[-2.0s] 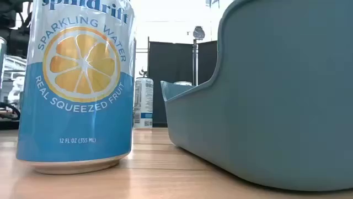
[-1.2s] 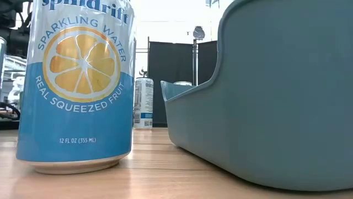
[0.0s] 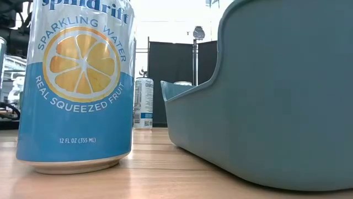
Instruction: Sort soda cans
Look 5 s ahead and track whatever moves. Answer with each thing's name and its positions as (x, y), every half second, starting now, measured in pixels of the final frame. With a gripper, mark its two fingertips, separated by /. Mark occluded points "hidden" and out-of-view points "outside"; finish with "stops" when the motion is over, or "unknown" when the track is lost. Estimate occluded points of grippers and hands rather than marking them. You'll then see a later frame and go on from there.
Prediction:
robot's left gripper: (92, 52)/(93, 45) (92, 52)/(93, 45) (92, 52)/(93, 45) (92, 51)/(93, 32) (86, 39)/(91, 18) (67, 35)/(81, 27) (64, 58)/(77, 59) (69, 79)/(78, 80) (53, 98)/(61, 100) (57, 100)/(57, 100) (54, 99)/(54, 99)

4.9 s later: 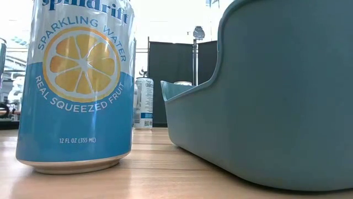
blue and white Spindrift lemon can: (126, 107) (130, 107) (132, 107) stops
green plastic bin: hidden hidden (91, 109) hidden hidden (74, 109) stops
robot's left gripper: (53, 100)/(54, 100) (60, 96)/(60, 96) (83, 90)/(83, 90) (100, 85)/(100, 85) (105, 92)/(105, 92) (115, 93)/(113, 92) (114, 93)/(113, 92) (114, 87)/(113, 87) (113, 87)/(110, 85) (106, 54)/(107, 48) (101, 40)/(108, 32)

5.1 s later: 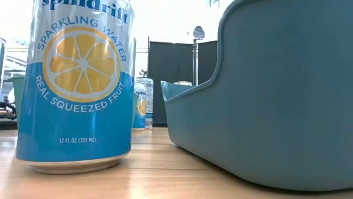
robot's left gripper: (102, 40)/(108, 32) (104, 40)/(109, 32) (111, 45)/(114, 39) (98, 40)/(99, 33) stops
robot's right gripper: (288, 40)/(288, 40) (288, 37)/(288, 37) (267, 23)/(267, 23) (254, 50)/(254, 50) (248, 62)/(248, 62) (243, 65)/(243, 65) (250, 73)/(250, 73) (249, 61)/(249, 61) (222, 35)/(222, 35) (216, 60)/(216, 64) (194, 70)/(192, 78)

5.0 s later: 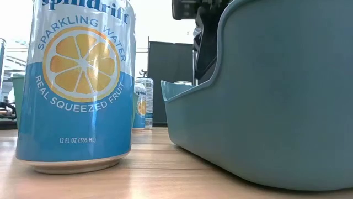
blue and white Spindrift lemon can: (76, 80) (76, 80) (55, 80) stops
blue-gray plastic bin: (276, 99) (266, 97) (163, 111) (175, 112) (183, 112) stops
robot's right gripper: (194, 70)/(192, 78) (187, 96)/(187, 96) (174, 91)/(174, 91) (173, 92)/(173, 92) (173, 94)/(173, 94) (173, 94)/(173, 94) (173, 93)/(173, 93) (205, 63)/(208, 65) (260, 56)/(265, 56) (311, 76)/(321, 76) (318, 99)/(326, 99)

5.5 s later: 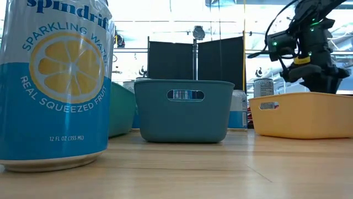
yellow plastic bin: (307, 115) (295, 113) (288, 112) stops
robot's right gripper: (323, 111)/(328, 111) (315, 108)/(315, 108) (273, 90)/(273, 90) (245, 97)/(245, 97) (242, 103)/(242, 103) (242, 103)/(241, 103) (243, 80)/(241, 81) (256, 51)/(261, 55) (246, 48)/(254, 55) (240, 48)/(247, 55) (239, 49)/(251, 58)

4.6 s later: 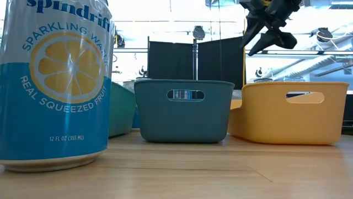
robot's right gripper: (240, 48)/(247, 55) (239, 48)/(252, 59) (235, 36)/(249, 49) (239, 24)/(253, 36) (245, 31)/(259, 41) (266, 51)/(284, 55) (267, 69)/(284, 70) (257, 69)/(272, 74) (253, 70)/(268, 75) (253, 84)/(267, 86) (257, 87)/(273, 89)

